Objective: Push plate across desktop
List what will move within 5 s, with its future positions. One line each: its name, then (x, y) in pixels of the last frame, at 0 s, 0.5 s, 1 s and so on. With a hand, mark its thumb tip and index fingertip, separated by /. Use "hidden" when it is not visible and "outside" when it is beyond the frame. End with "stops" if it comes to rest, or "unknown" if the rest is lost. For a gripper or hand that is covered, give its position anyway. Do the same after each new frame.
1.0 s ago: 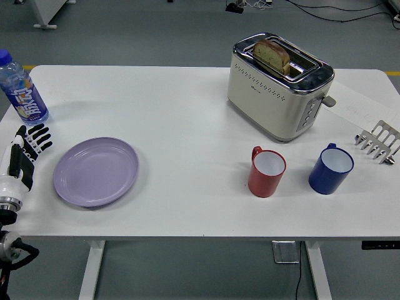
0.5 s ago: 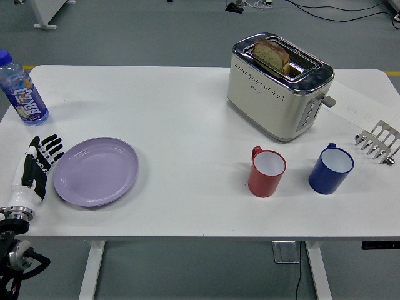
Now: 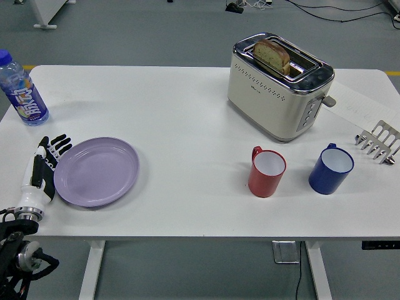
purple plate: (96, 172) (106, 173) (120, 174) (136, 178) (148, 181) (160, 186) (169, 190) (176, 194) stops
black and white robot hand: (46, 137)/(65, 136) (54, 134)/(73, 133) (70, 137)/(89, 134) (86, 136)/(104, 134) (100, 138)/(119, 136) (113, 140)/(132, 138) (123, 142)/(142, 140) (131, 143)/(151, 142) (110, 124)/(129, 122) (54, 91)/(76, 90) (4, 83)/(25, 82)

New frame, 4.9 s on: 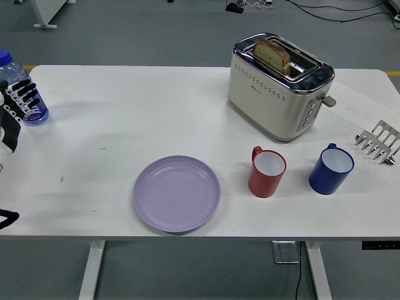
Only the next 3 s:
black and white robot hand: (5, 82)/(29, 81) (0, 87)/(11, 86) (0, 93)/(8, 91) (0, 96)/(9, 95) (0, 97)/(11, 96) stops

